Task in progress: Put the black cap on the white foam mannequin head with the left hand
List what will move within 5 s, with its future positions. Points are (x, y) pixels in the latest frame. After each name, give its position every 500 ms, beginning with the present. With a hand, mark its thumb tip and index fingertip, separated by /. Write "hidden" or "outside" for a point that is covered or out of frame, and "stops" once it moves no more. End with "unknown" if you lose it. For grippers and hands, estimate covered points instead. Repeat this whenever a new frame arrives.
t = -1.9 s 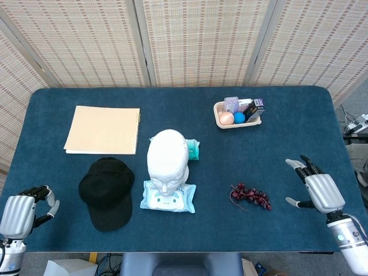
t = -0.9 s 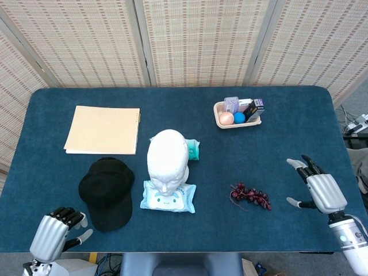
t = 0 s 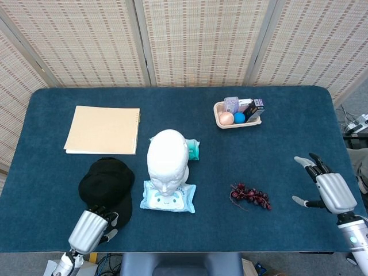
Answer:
black baseball cap: (107, 193) (107, 193) (107, 193) (107, 193) (107, 193) (106, 191) (102, 186) stops
left robot hand: (117, 230)/(114, 225) (124, 232)/(122, 227) (123, 232)/(123, 226) (120, 231)/(121, 224) (117, 231)/(118, 221) (114, 228)/(113, 218) (105, 222)/(103, 211) (100, 221)/(98, 210) (97, 221)/(95, 210) stops

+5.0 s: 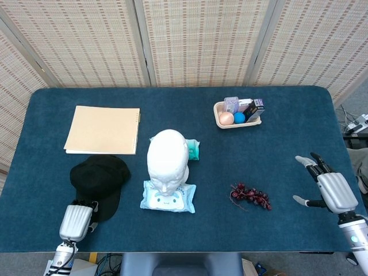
black baseball cap: (99, 187) (99, 186) (99, 182) (99, 178) (99, 175) (98, 172) (98, 170) (98, 170) stops
left robot hand: (97, 223)/(95, 211) (97, 222)/(95, 210) (97, 217)/(95, 206) (97, 212)/(96, 198) (97, 208)/(97, 195) (96, 204)/(97, 193) (95, 203)/(96, 193) (94, 202)/(95, 196) (92, 201)/(92, 196) (90, 199)/(90, 194) (88, 197)/(88, 192)

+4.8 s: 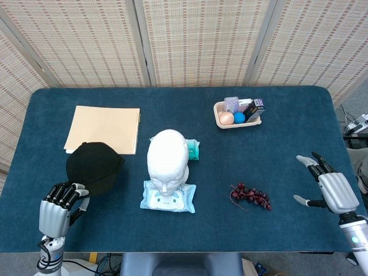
black baseball cap: (94, 169) (97, 170) (101, 168) (98, 160) (94, 151) (94, 140) (99, 127) (117, 124) (139, 123) (159, 126) (172, 132)
left robot hand: (89, 197)/(89, 193) (87, 196)/(88, 191) (83, 194)/(84, 188) (78, 188)/(79, 183) (74, 180)/(74, 174) (74, 169)/(74, 163) (80, 157)/(80, 152) (98, 154)/(99, 149) (123, 153)/(124, 147) (146, 157)/(148, 150) (162, 163)/(165, 157)
right robot hand: (294, 196)/(297, 156) (294, 196)/(297, 156) (294, 195)/(297, 156) (294, 195)/(297, 156) (294, 195)/(297, 156) (294, 195)/(297, 156) (295, 195)/(298, 155) (296, 194)/(300, 155) (299, 193)/(303, 154) (301, 193)/(306, 153) (302, 193)/(308, 152)

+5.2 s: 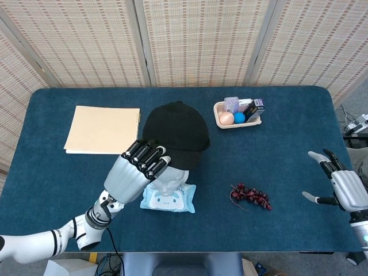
black baseball cap: (175, 135) (176, 140) (173, 143) (169, 150) (167, 154) (166, 157) (165, 160) stops
left robot hand: (167, 166)/(170, 159) (169, 169)/(172, 163) (164, 170)/(168, 163) (158, 176)/(161, 170) (154, 183)/(157, 177) (152, 187)/(154, 181) (150, 190)/(152, 184) (147, 193)/(149, 187) (143, 193)/(146, 187) (140, 189)/(145, 182) (137, 189)/(144, 177)

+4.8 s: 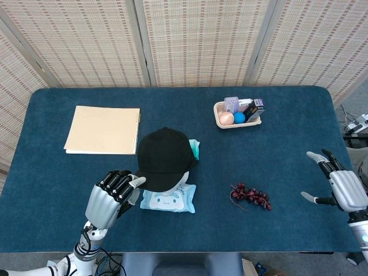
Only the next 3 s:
left robot hand: (139, 189)/(145, 179) (135, 189)/(141, 175) (124, 187)/(128, 172) (107, 185)/(109, 168) (87, 189)/(89, 171) (65, 197)/(68, 178) (52, 199)/(53, 180)
right robot hand: (301, 193)/(307, 152) (301, 193)/(306, 152) (301, 193)/(306, 153) (299, 193)/(304, 153) (296, 194)/(300, 155) (292, 196)/(294, 157) (289, 197)/(290, 159)

